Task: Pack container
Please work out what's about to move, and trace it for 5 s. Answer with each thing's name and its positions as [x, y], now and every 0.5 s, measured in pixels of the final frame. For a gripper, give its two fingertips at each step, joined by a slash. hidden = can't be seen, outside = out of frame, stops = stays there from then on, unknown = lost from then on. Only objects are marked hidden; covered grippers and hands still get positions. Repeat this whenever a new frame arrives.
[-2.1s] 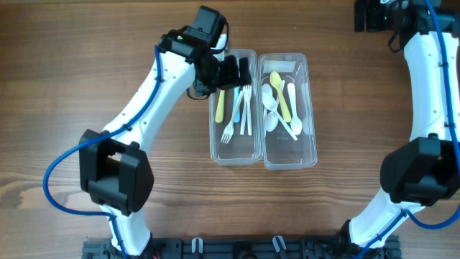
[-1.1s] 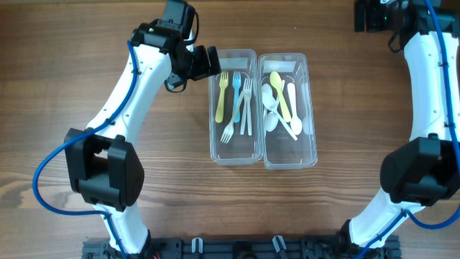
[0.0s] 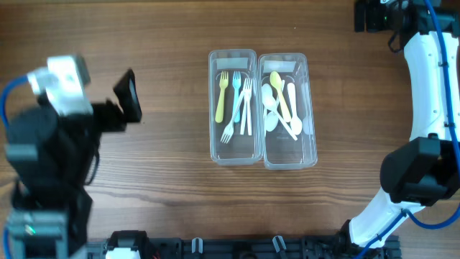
robot's left gripper: [81, 76]/[131, 74] [106, 122]/[147, 119] [116, 137]/[151, 134] [121, 141]/[154, 137] stops
robot's right gripper: [357, 11]/[398, 3] [357, 11]/[398, 2] [357, 11]/[398, 2] [357, 11]/[398, 2] [357, 11]/[398, 2] [357, 11]/[398, 3] [357, 11]/[398, 2] [357, 11]/[398, 2] [359, 15]/outside [395, 16]/outside [374, 74]/[443, 55]

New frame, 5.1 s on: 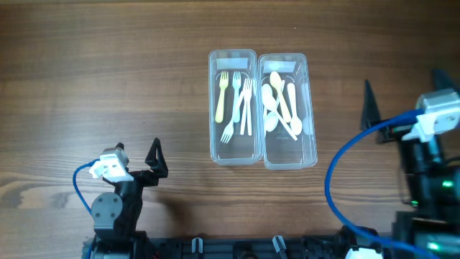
robot's right gripper: [365, 81]/[425, 68] [345, 117]/[393, 110] [329, 131]/[372, 122] [322, 135]/[362, 127] [332, 132]/[373, 130] stops

